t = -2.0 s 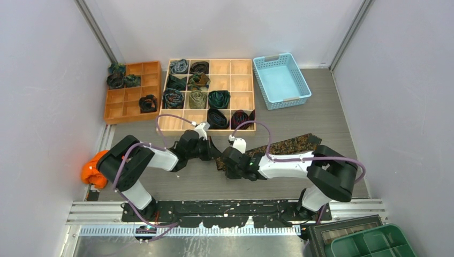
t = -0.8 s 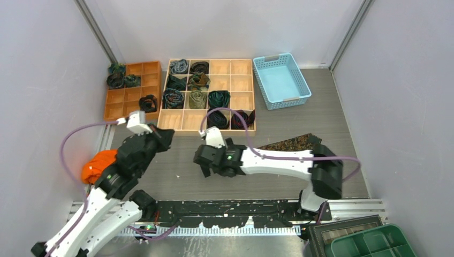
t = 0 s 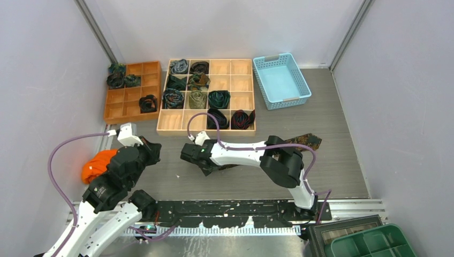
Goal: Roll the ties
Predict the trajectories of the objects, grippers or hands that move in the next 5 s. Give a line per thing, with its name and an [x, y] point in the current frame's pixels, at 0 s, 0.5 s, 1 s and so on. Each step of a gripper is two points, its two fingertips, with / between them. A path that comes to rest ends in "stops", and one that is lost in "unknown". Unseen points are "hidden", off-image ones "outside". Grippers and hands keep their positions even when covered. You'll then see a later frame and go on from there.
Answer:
brown patterned tie: [270, 151] [268, 152] [257, 152] [255, 153] [255, 153] [256, 153] [257, 153] [258, 153] [258, 153] [256, 154] [254, 155]
robot's left gripper: [159, 144]/[159, 144] [159, 144]/[159, 144] [167, 140]/[167, 140] [173, 137]/[173, 137] [179, 133]/[179, 133] [182, 133]/[182, 133] [186, 132]/[186, 132] [188, 133]/[188, 133] [190, 139]/[190, 139] [167, 136]/[167, 136] [162, 140]/[162, 140]
robot's right gripper: [213, 168]/[228, 159] [219, 164]/[224, 162] [210, 163]/[214, 162] [211, 165]/[214, 166] [211, 161]/[213, 162] [218, 160]/[220, 161] [223, 159]/[229, 161] [230, 161]/[237, 162] [228, 156]/[240, 157] [210, 162]/[225, 156] [214, 165]/[228, 158]

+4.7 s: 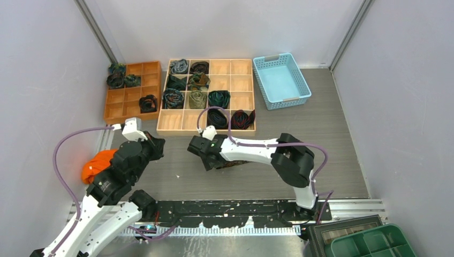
brown patterned tie: [255, 155] [252, 155] [250, 156] [242, 158] [239, 158] [240, 157] [240, 158] [238, 158] [234, 158] stops
robot's left gripper: [163, 139]/[163, 139] [162, 140]/[162, 140] [162, 140]/[162, 140] [164, 138]/[164, 138] [171, 137]/[171, 137] [174, 136]/[174, 136] [175, 135]/[175, 135] [163, 136]/[163, 136] [129, 140]/[129, 140] [126, 142]/[126, 142] [133, 140]/[133, 140]
robot's right gripper: [213, 165]/[228, 159] [219, 162]/[227, 158] [214, 162]/[218, 161] [199, 168]/[203, 168] [207, 163]/[210, 164] [211, 162]/[220, 164] [220, 164]/[230, 164] [210, 163]/[222, 159] [200, 171]/[214, 163] [206, 167]/[212, 163] [205, 167]/[210, 165]

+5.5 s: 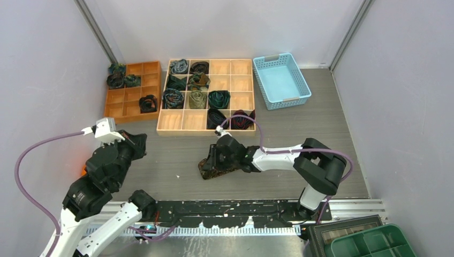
robot's left gripper: [145, 134]/[145, 134] [159, 127]/[159, 127] [167, 127]/[167, 127] [168, 129]/[168, 129] [167, 129]/[167, 129] [173, 130]/[173, 130] [213, 148]/[213, 148] [217, 158]/[217, 158] [218, 160]/[218, 160] [212, 155]/[212, 155] [174, 122]/[174, 122]
robot's right gripper: [204, 168]/[208, 168] [212, 164]/[215, 165] [216, 165]/[221, 167] [217, 158]/[225, 160] [227, 163]/[237, 163] [227, 160]/[237, 159] [233, 182]/[233, 182] [228, 184]/[228, 184] [223, 175]/[223, 175] [224, 175]/[225, 175] [214, 168]/[234, 161]

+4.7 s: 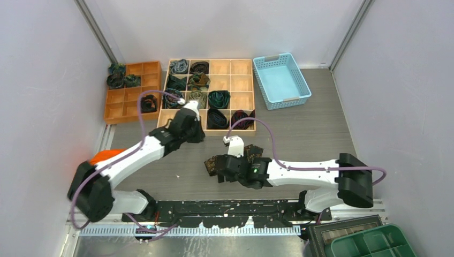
brown patterned tie: [233, 160] [229, 160] [224, 160] [223, 161] [222, 163] [217, 165] [212, 166] [216, 166] [219, 165] [225, 164] [228, 163]
robot's left gripper: [203, 134]/[203, 134] [154, 128]/[154, 128] [152, 136]/[152, 136] [153, 136]/[153, 136] [155, 134]/[155, 134] [155, 129]/[155, 129] [166, 126]/[166, 126] [176, 125]/[176, 125] [178, 126]/[178, 126] [178, 126]/[178, 126] [182, 129]/[182, 129]
robot's right gripper: [219, 172]/[236, 168] [200, 168]/[220, 157] [205, 175]/[218, 161] [214, 169]/[225, 160] [218, 166]/[228, 161] [193, 173]/[202, 170] [198, 172]/[204, 172] [206, 170]/[216, 171] [211, 168]/[224, 167] [224, 164]/[239, 161] [234, 160]/[250, 157]

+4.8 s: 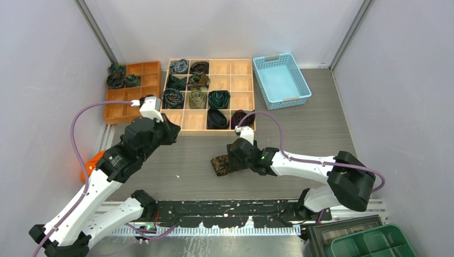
robot's left gripper: [179, 127]/[179, 127] [192, 134]/[192, 134] [208, 144]/[208, 144] [223, 143]/[223, 143] [224, 150]/[224, 150] [219, 148]/[219, 148] [216, 142]/[216, 142] [224, 153]/[224, 153] stops
robot's right gripper: [230, 162]/[246, 159] [237, 158]/[253, 156] [238, 154]/[254, 153] [245, 174]/[249, 174] [237, 172]/[240, 172] [239, 155]/[242, 156] [236, 158]/[252, 162] [223, 180]/[236, 183] [212, 178]/[223, 180] [216, 167]/[228, 173] [222, 161]/[232, 170]

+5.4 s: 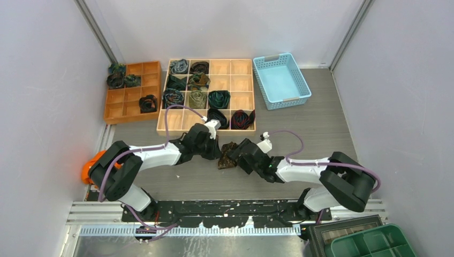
brown patterned tie: [228, 155] [227, 154] [226, 153] [226, 153] [226, 153] [221, 152] [216, 152] stops
robot's left gripper: [221, 155]/[221, 155] [220, 154]/[220, 154] [207, 144]/[207, 144] [203, 157]/[203, 157] [209, 157]/[209, 157] [212, 155]/[212, 155] [199, 154]/[199, 154] [199, 144]/[199, 144] [209, 150]/[209, 150] [209, 145]/[209, 145] [211, 146]/[211, 146]
robot's right gripper: [229, 153]/[239, 163] [222, 148]/[233, 157] [226, 150]/[240, 157] [243, 151]/[257, 156] [245, 155]/[251, 156] [225, 150]/[230, 151] [223, 149]/[229, 150] [230, 149]/[248, 153] [225, 164]/[240, 171] [213, 158]/[226, 166] [210, 152]/[221, 161]

